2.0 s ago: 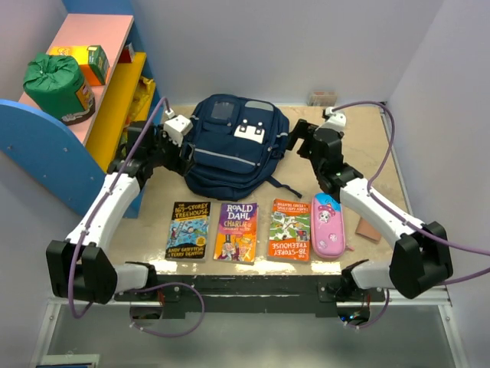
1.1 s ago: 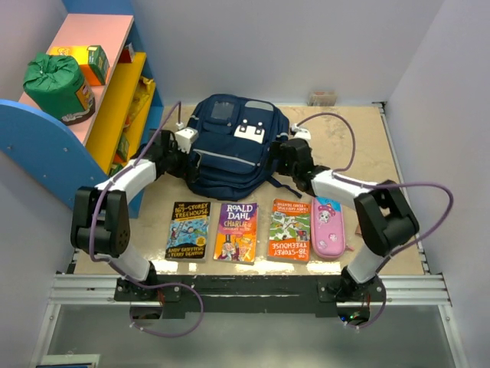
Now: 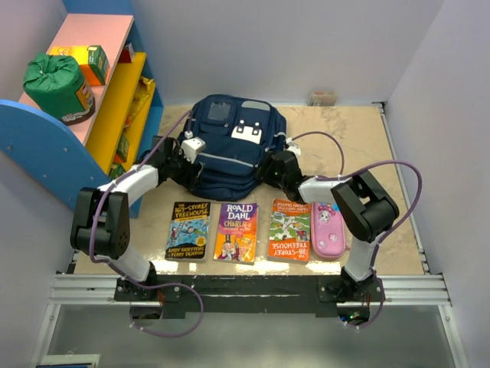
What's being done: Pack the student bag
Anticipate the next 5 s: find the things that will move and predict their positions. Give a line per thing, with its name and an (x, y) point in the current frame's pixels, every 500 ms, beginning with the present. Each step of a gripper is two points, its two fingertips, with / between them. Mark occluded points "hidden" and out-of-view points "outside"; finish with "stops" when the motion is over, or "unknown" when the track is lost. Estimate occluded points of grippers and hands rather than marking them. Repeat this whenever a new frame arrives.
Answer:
navy blue backpack: (233, 146) (225, 140) (228, 145) (238, 171) (240, 188) (240, 188) (240, 187) (240, 187) (240, 187) (237, 183) (231, 180)
left gripper: (193, 188)/(201, 171) (188, 170)/(195, 151) (187, 165)/(196, 150) (209, 198)/(222, 187) (222, 218)/(235, 207) (231, 221)/(244, 215) (240, 218)/(252, 211) (256, 210)/(262, 196) (266, 207)/(270, 194) (263, 204)/(267, 192) (250, 201)/(253, 191)
right gripper: (264, 159)/(258, 176) (258, 146)/(253, 158) (258, 143)/(254, 151) (273, 171)/(270, 180) (282, 191)/(276, 209) (281, 186)/(276, 201) (287, 183)/(285, 195) (290, 185)/(288, 196) (290, 188)/(287, 199) (288, 191)/(285, 200) (285, 185)/(283, 195)

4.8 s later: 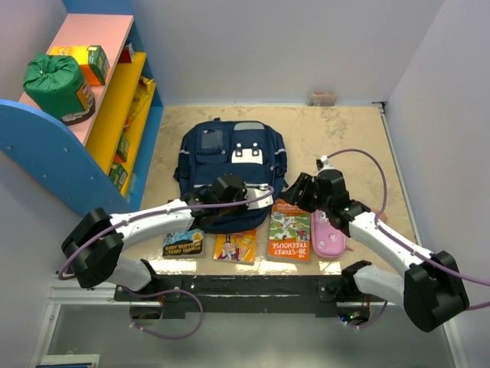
navy blue backpack: (230, 176) (232, 188) (231, 193) (229, 197) (229, 199) (234, 203) (233, 205) (230, 207) (227, 210) (225, 211) (230, 207)
left gripper: (256, 198)/(258, 188) (238, 208)/(242, 198) (232, 204)/(234, 194) (227, 202)/(228, 193) (227, 205)/(228, 198) (230, 209)/(231, 201) (227, 208)/(230, 202) (222, 212)/(225, 206) (217, 216)/(220, 210) (215, 217)/(218, 211) (221, 214)/(224, 207)
right gripper: (286, 190)/(283, 199) (283, 175)/(283, 186) (277, 183)/(278, 193) (268, 194)/(272, 201) (266, 201)/(269, 209) (271, 202)/(275, 211) (269, 203)/(275, 212) (262, 210)/(268, 219) (256, 216)/(262, 224) stops

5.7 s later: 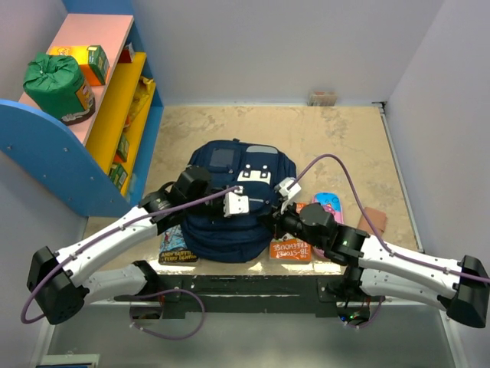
navy blue backpack: (237, 201) (234, 204) (230, 207) (227, 209) (226, 209) (227, 209) (227, 209) (226, 209) stops
left gripper: (228, 210)/(231, 202) (223, 214)/(226, 206) (217, 218)/(220, 210) (214, 220)/(217, 212) (214, 219)/(217, 211) (215, 218)/(218, 210) (215, 217)/(218, 209) (216, 217)/(219, 210) (217, 218)/(220, 210) (214, 220)/(217, 212) (213, 222)/(216, 214)
right gripper: (260, 217)/(266, 223) (262, 215)/(267, 223) (257, 215)/(263, 224) (253, 216)/(259, 225) (254, 214)/(260, 223) (255, 214)/(262, 222) (255, 214)/(261, 223) (254, 213)/(261, 223) (255, 214)/(263, 224) (250, 216)/(256, 224) (253, 213)/(261, 219)

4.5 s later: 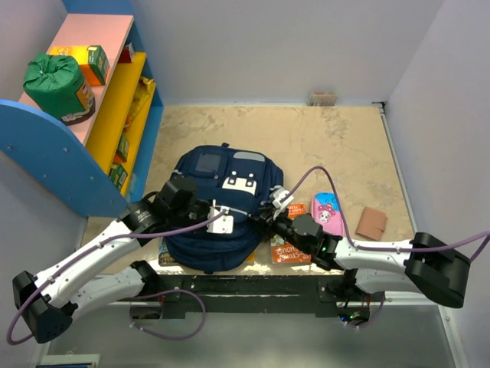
right gripper: (250, 216)/(256, 224) (253, 213)/(261, 219) (252, 212)/(258, 219) (250, 213)/(252, 221) (250, 208)/(248, 217) (255, 201)/(258, 207) (253, 204)/(257, 211) (255, 205)/(259, 213) (254, 202)/(258, 211) (260, 186)/(265, 196) (263, 188)/(267, 198)

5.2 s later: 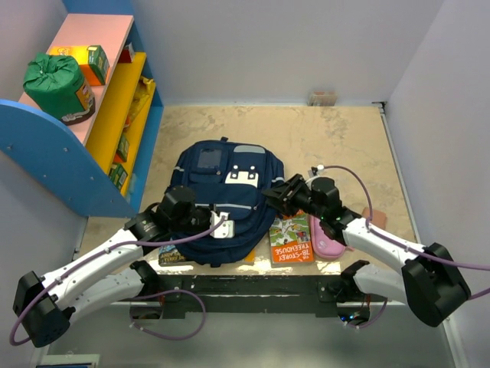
navy blue backpack: (224, 201) (223, 201) (222, 202) (221, 202) (224, 202) (227, 199) (227, 199) (227, 199) (228, 199) (229, 198) (232, 196)
left gripper: (217, 222)/(220, 215) (217, 223)/(220, 215) (217, 223)/(220, 215) (217, 223)/(220, 215) (219, 222)/(222, 215) (223, 219)/(226, 212) (224, 219)/(227, 211) (224, 218)/(227, 210) (224, 218)/(227, 210) (225, 219)/(228, 211) (232, 218)/(236, 211)
right gripper: (263, 192)/(267, 202) (259, 197)/(263, 206) (253, 199)/(257, 209) (252, 199)/(257, 207) (256, 194)/(260, 201) (260, 192)/(264, 199) (261, 193)/(264, 200) (261, 195)/(264, 201) (262, 196)/(265, 200) (265, 197)/(268, 200) (272, 201)/(275, 205)

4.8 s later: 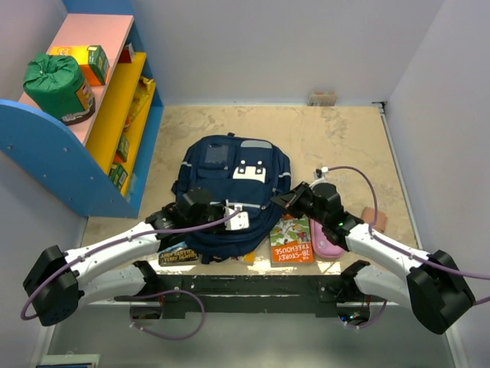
left gripper: (230, 220)/(234, 212) (233, 214)/(236, 206) (230, 210)/(233, 203) (226, 213)/(229, 205) (222, 215)/(225, 207) (219, 216)/(223, 209) (219, 216)/(222, 209) (219, 216)/(222, 209) (220, 216)/(223, 209) (218, 213)/(220, 203) (209, 202)/(210, 183)
right gripper: (271, 199)/(273, 202) (275, 202)/(276, 209) (275, 200)/(273, 211) (267, 200)/(268, 211) (260, 201)/(262, 211) (257, 202)/(261, 211) (258, 201)/(262, 210) (255, 203)/(259, 211) (251, 209)/(255, 216) (251, 213)/(254, 219) (248, 213)/(252, 220)

